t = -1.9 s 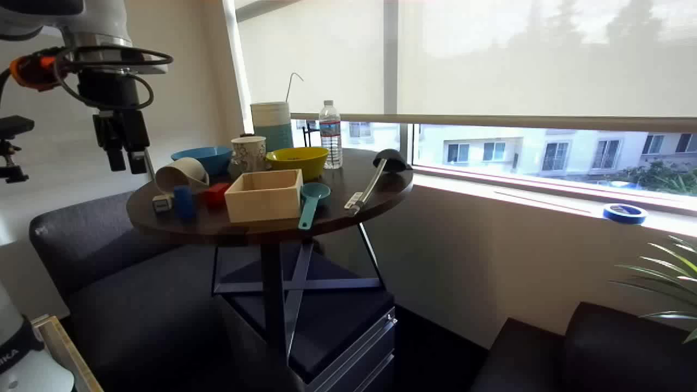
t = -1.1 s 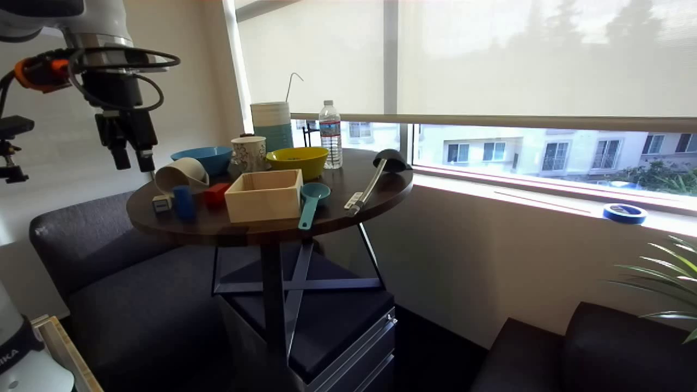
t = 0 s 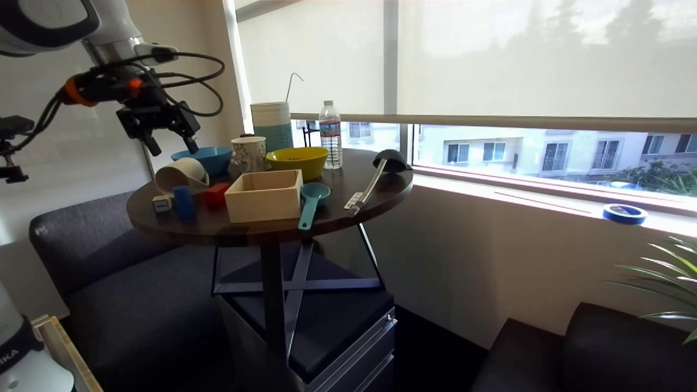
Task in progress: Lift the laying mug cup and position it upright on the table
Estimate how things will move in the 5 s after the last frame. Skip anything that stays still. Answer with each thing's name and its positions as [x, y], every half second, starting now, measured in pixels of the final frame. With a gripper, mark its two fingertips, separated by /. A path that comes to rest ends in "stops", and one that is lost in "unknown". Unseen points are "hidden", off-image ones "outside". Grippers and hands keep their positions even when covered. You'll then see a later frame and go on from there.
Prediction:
gripper: [194, 151]/[160, 154] [195, 153]/[156, 156] [208, 153]/[169, 159] [211, 159]/[172, 166] [212, 158]/[173, 166] [207, 158]/[168, 167] [205, 165]/[166, 174] [205, 167]/[167, 176] [202, 167]/[176, 173] [211, 160]/[174, 169] [215, 166]/[178, 175]

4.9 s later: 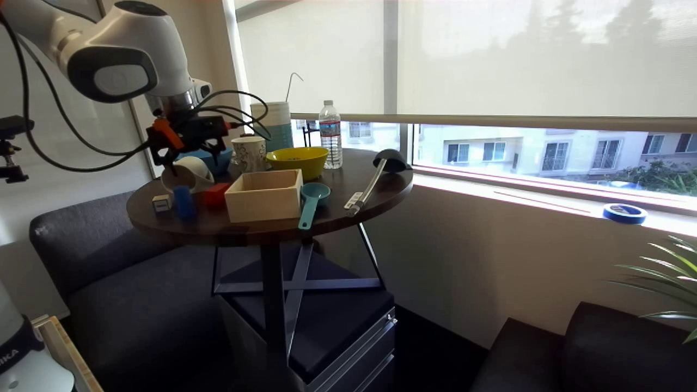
cream mug: [186, 174] [187, 175] [187, 174] [186, 172] [169, 169] [156, 161] [154, 161] [160, 169] [167, 173] stops
gripper: [214, 165]/[178, 174] [211, 176]/[184, 182] [205, 177]/[195, 180] [205, 173]/[200, 175] [188, 167]/[183, 168] [175, 151]/[169, 151] [172, 150]/[167, 151] [180, 157]/[175, 158] [183, 157]/[172, 157] [198, 137]/[168, 141] [192, 104]/[154, 109]

